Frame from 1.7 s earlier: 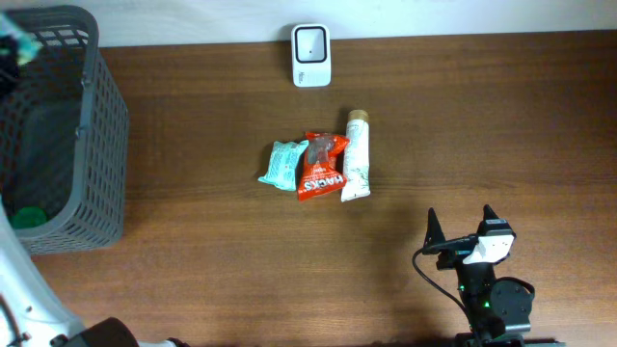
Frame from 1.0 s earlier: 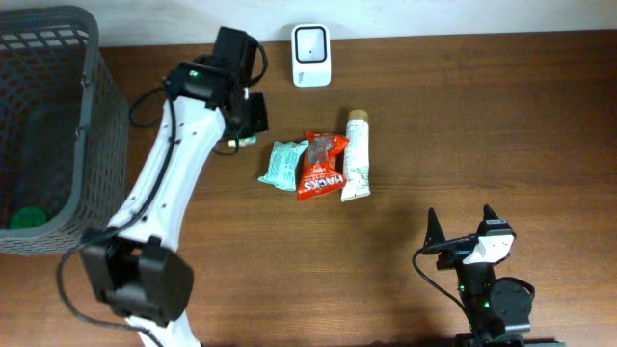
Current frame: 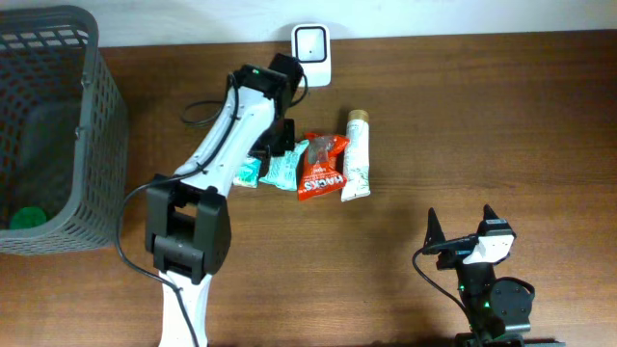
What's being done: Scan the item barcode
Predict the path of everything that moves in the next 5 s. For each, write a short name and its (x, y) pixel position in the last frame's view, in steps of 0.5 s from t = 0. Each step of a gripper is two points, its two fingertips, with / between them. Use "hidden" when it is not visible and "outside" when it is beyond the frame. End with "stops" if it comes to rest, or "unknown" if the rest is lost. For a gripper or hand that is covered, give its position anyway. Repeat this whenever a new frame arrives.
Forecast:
green-lidded jar: (29, 220) hidden (29, 220) hidden hidden hidden hidden hidden (9, 61) (114, 17) (222, 72)
robot's left gripper: (261, 155)/(271, 155) (108, 72)/(164, 49) outside/(7, 90) outside/(39, 174) outside/(45, 215) (12, 243)/(51, 212) (26, 245)/(48, 229) (25, 178)/(48, 159) outside/(13, 78) (111, 14)/(133, 4) (202, 76)/(233, 75)

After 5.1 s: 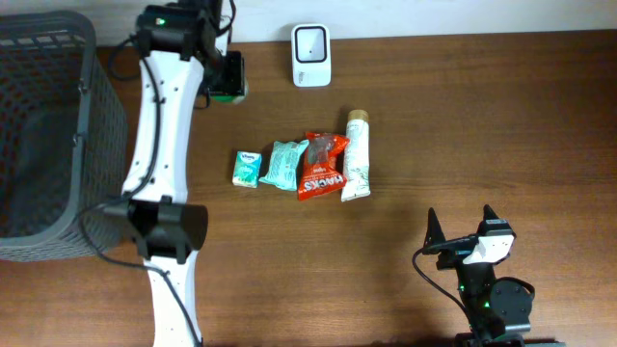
green-lidded jar: (229, 88) (255, 123) stops
robot's left gripper: (209, 89)/(238, 88) (240, 124)/(265, 124) (229, 108)/(272, 109) (174, 35)/(186, 33) (160, 128)/(160, 128) (90, 164)/(93, 164) (92, 138)/(99, 134) (148, 90)/(201, 82) (114, 99)/(170, 85) stops
robot's right gripper: (434, 210)/(483, 207) (434, 210)/(483, 207) (434, 210)/(483, 207) (434, 210)/(483, 207) (434, 210)/(483, 207) (434, 210)/(483, 207) (434, 210)/(483, 207) (434, 210)/(483, 207) (389, 243)/(426, 208) (420, 167)/(475, 132) (311, 126)/(341, 98)

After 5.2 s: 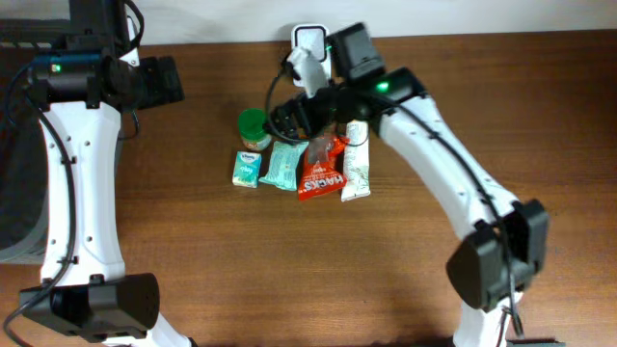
green-lidded jar: (255, 128) (255, 128) (255, 128) (258, 126) (263, 119) (264, 115) (262, 116) (262, 116) (277, 115) (302, 114) (304, 113)
teal wipes packet: (283, 165) (283, 165) (283, 165) (283, 165) (283, 165) (283, 165) (283, 165) (283, 165) (285, 170) (288, 177) (288, 177)
robot's right gripper: (265, 131)/(297, 111) (263, 99)/(302, 86) (232, 121)/(268, 104) (246, 135)/(281, 120) (246, 115)/(281, 106) (241, 108)/(276, 100) (262, 136)/(283, 125) (236, 108)/(270, 86) (256, 124)/(274, 113) (305, 105)/(314, 101) (300, 129)/(305, 125)

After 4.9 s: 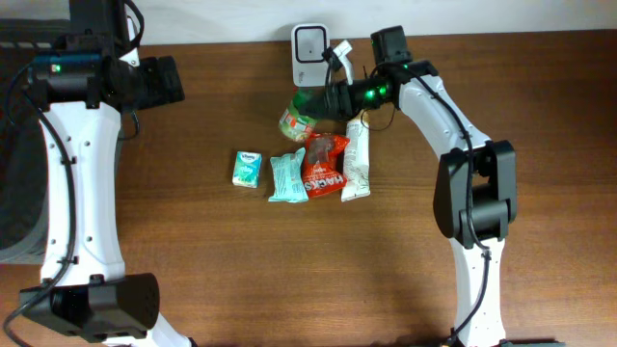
green-lidded jar: (300, 116) (316, 106) hidden hidden hidden (601, 132) stops
white tube with gold cap: (357, 157) (357, 157) (357, 157) (357, 157) (357, 157) (357, 157) (357, 157) (357, 157) (357, 157) (353, 157) (376, 158)
robot's right gripper: (301, 111)/(306, 107) (308, 96)/(324, 86) (320, 45)/(336, 28) (302, 40)/(313, 20) (356, 41)/(371, 25) (553, 93)/(577, 93) (592, 114)/outside (444, 66)/(477, 74) (357, 153)/(383, 160) (352, 162)/(356, 163) (426, 150)/(426, 150)

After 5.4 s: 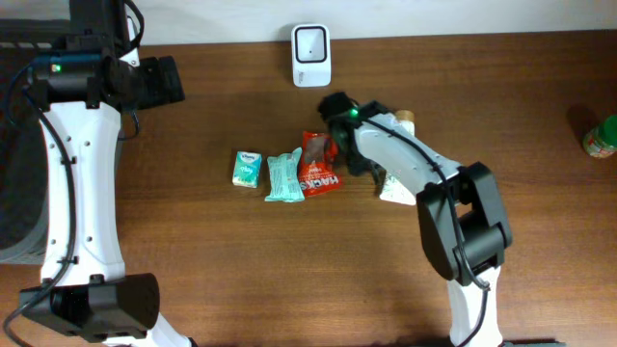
white tube with gold cap: (401, 158) (399, 158) (396, 158) (389, 160) (389, 160) (390, 158) (390, 157) (390, 157) (382, 119) (333, 61) (319, 39)
robot's right gripper: (370, 162)/(397, 155) (405, 140)/(443, 142) (377, 162)/(404, 162) (376, 131)/(394, 131) (380, 157)/(410, 154) (383, 161)/(396, 159) (365, 92)/(382, 90) (382, 158)/(397, 156) (384, 125)/(384, 125) (322, 44)/(323, 44) (313, 37)/(314, 37)

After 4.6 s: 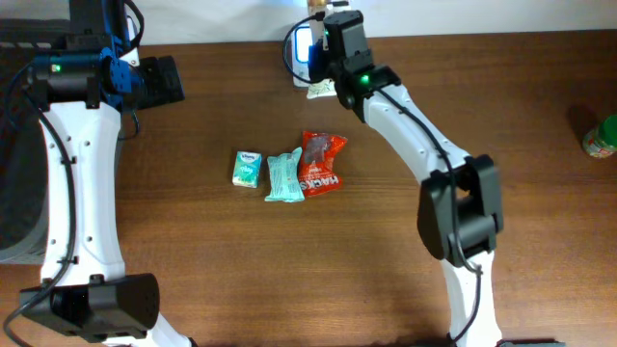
white tube with gold cap: (321, 48) (318, 37) (466, 87) (589, 133) (610, 158) (613, 172) (611, 167) stops
red Hacks packet: (319, 164) (319, 164) (319, 164) (319, 164) (319, 164) (319, 164) (319, 164) (319, 164) (319, 164) (338, 150) (378, 142)
robot's right gripper: (319, 45)/(320, 45) (316, 36)/(316, 36) (473, 39)/(473, 39) outside outside (615, 157)/outside (527, 87)/(547, 111) (349, 147)/(385, 148) (310, 162)/(345, 168) (323, 167)/(324, 167) (403, 134)/(403, 134)

